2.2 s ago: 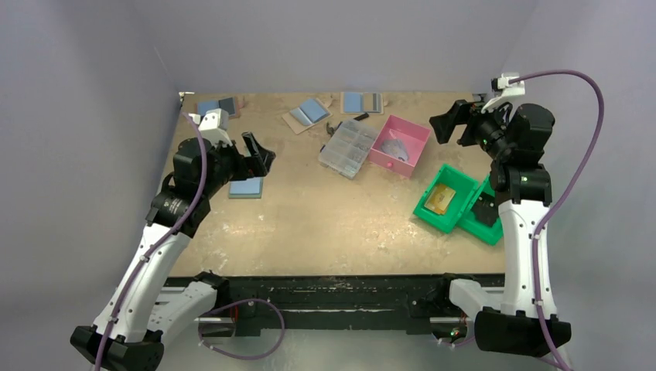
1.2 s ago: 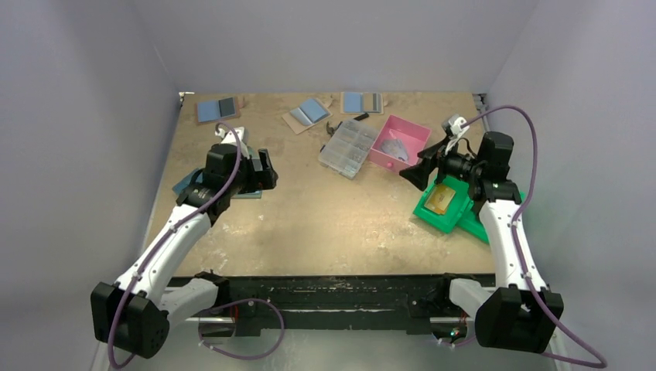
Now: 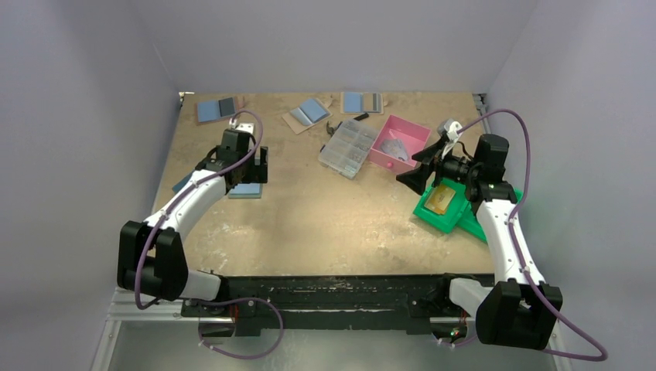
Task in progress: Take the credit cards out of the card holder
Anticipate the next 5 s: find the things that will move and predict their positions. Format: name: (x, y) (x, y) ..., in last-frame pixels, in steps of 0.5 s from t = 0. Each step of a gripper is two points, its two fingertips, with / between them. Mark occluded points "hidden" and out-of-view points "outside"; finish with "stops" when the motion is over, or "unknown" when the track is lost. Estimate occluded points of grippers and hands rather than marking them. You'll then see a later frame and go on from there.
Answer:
teal blue card holder: (193, 184) (193, 184) (193, 184) (191, 184) (205, 169) (268, 176) (322, 197) (340, 216) (342, 225) (341, 230) (340, 233)
robot's left gripper: (233, 175)/(261, 175) (195, 173)/(218, 164) (197, 181)/(210, 176) (201, 178)/(205, 177) (200, 167)/(201, 167) (258, 165)/(258, 165) (322, 195)/(323, 195) (339, 210)/(340, 211) (337, 217)/(345, 224) (326, 220)/(344, 232) (319, 215)/(344, 223)

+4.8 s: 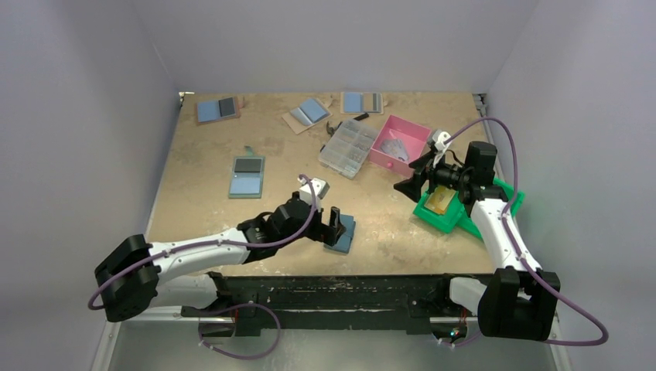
robot's left gripper: (320, 216)/(345, 228) (324, 219)/(346, 223) (337, 223)/(351, 225) (337, 228)/(348, 229) (339, 228)/(348, 229) (340, 229)/(348, 230) (347, 228)/(348, 228) (349, 221)/(350, 221) (331, 224)/(332, 224) (330, 225)/(335, 225) (330, 228)/(338, 227)
robot's right gripper: (394, 185)/(409, 164) (394, 186)/(408, 166) (394, 187)/(408, 166) (394, 187)/(408, 166) (394, 187)/(408, 166) (394, 187)/(408, 166) (394, 187)/(408, 166) (393, 188)/(407, 167) (362, 228)/(363, 200) (353, 242)/(350, 222) (351, 239)/(349, 222)

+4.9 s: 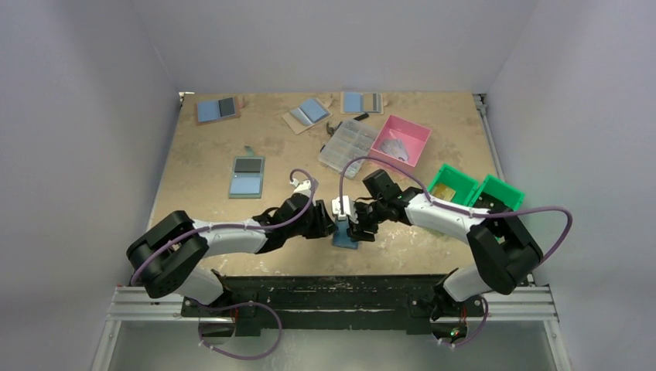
teal blue card holder: (346, 231) (346, 231) (346, 231) (346, 231) (355, 231) (360, 231) stops
robot's left gripper: (330, 228)/(337, 227) (330, 231)/(339, 230) (333, 231)/(340, 230) (334, 229)/(337, 229) (321, 223)/(331, 222) (315, 217)/(330, 218) (324, 230)/(339, 235) (323, 226)/(345, 235) (330, 222)/(353, 228) (352, 231)/(377, 242) (352, 235)/(373, 247)
robot's right gripper: (351, 240)/(349, 222) (349, 233)/(348, 222) (347, 229)/(347, 227) (352, 232)/(351, 231) (367, 236)/(366, 230) (374, 241)/(373, 232) (384, 253)/(380, 236) (385, 245)/(383, 231) (387, 232)/(388, 218) (398, 209)/(404, 196) (399, 207)/(407, 195)

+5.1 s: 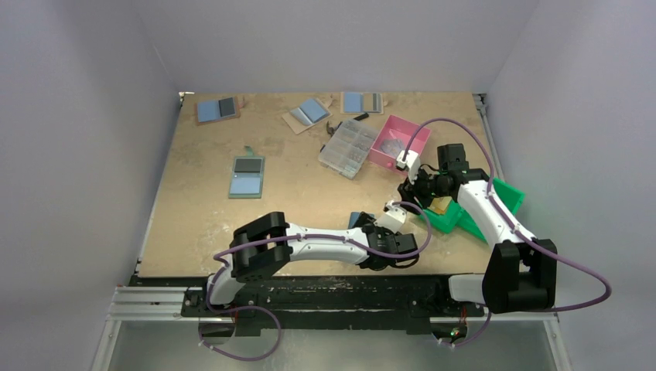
teal blue card holder: (361, 230) (359, 228) hidden hidden (332, 213) (329, 214) (333, 213) stops
robot's left gripper: (353, 235)/(373, 246) (356, 232)/(369, 239) (360, 231)/(361, 232) (327, 211)/(328, 211) (303, 217)/(304, 216) (295, 221)/(305, 220) (290, 218)/(306, 217) (308, 209)/(321, 212) (329, 222)/(344, 232) (330, 215)/(349, 222) (327, 217)/(347, 225)
robot's right gripper: (400, 207)/(407, 195) (400, 207)/(407, 195) (400, 208)/(408, 196) (401, 210)/(408, 197) (385, 216)/(387, 196) (348, 222)/(347, 219) (346, 215)/(346, 215) (342, 213)/(343, 212) (321, 203)/(321, 202) (320, 206)/(320, 205) (320, 208)/(320, 208)

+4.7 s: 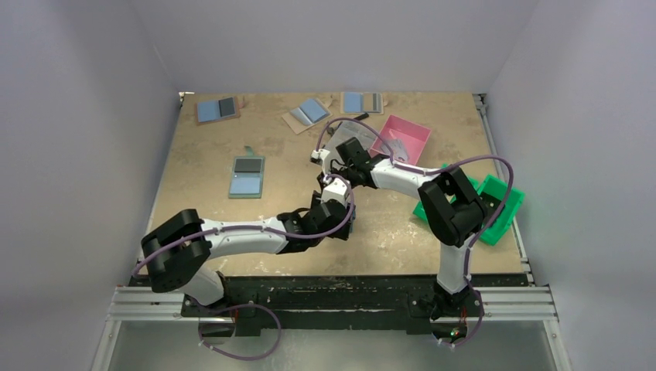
robot's left gripper: (329, 216)/(349, 223) (326, 215)/(347, 223) (321, 210)/(350, 219) (332, 214)/(354, 223) (330, 217)/(347, 225) (330, 217)/(345, 223) (332, 216)/(333, 217) (305, 214)/(306, 214) (299, 221)/(304, 221) stops
robot's right gripper: (320, 208)/(320, 207) (320, 208)/(320, 208) (320, 208)/(320, 208) (320, 208)/(320, 208) (320, 208)/(320, 208) (320, 209)/(320, 208) (320, 210)/(321, 209) (331, 200)/(332, 194) (340, 226)/(338, 222) (335, 232)/(333, 227) (334, 234)/(331, 229)

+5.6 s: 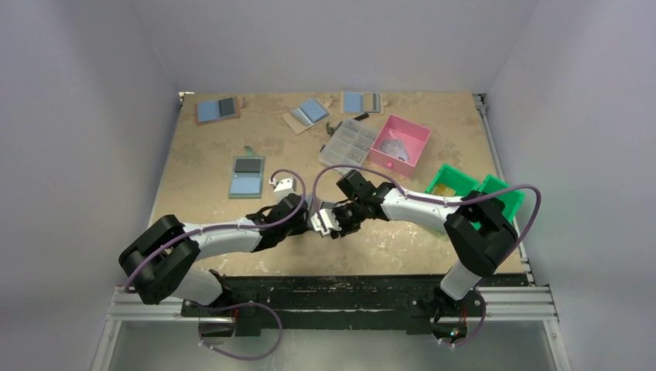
robot's right gripper: (334, 235)/(331, 228) (330, 233)/(327, 225) (324, 215)/(323, 207) (320, 214)/(324, 205) (316, 207)/(322, 200) stops

